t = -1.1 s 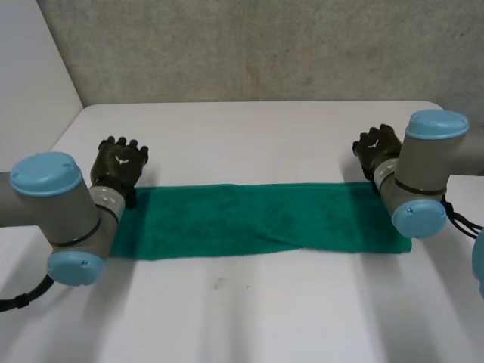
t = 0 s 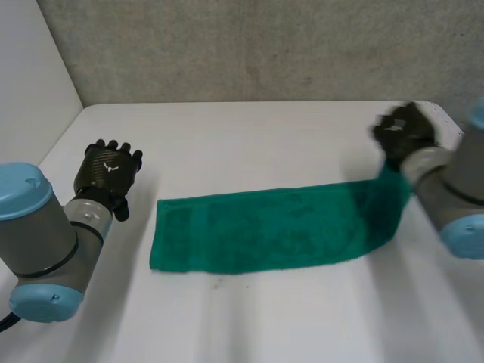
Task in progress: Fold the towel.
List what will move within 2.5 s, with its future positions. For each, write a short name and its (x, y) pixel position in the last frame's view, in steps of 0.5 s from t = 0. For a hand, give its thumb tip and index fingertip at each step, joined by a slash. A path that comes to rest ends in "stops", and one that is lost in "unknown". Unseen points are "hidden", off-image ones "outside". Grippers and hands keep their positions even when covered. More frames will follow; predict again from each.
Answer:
green towel: (281, 225) (235, 221) (236, 233) (231, 236) (232, 243) (237, 250)
left robot hand: (122, 217)/(138, 154) (137, 216)/(153, 151) (184, 223)/(198, 155) (151, 231)/(162, 162) (166, 247)/(172, 178) (205, 265)/(204, 196)
right robot hand: (392, 163)/(376, 134) (218, 231)/(201, 206) (308, 268)/(283, 212) (219, 276)/(203, 251) (220, 266)/(200, 236) (268, 250)/(238, 194)

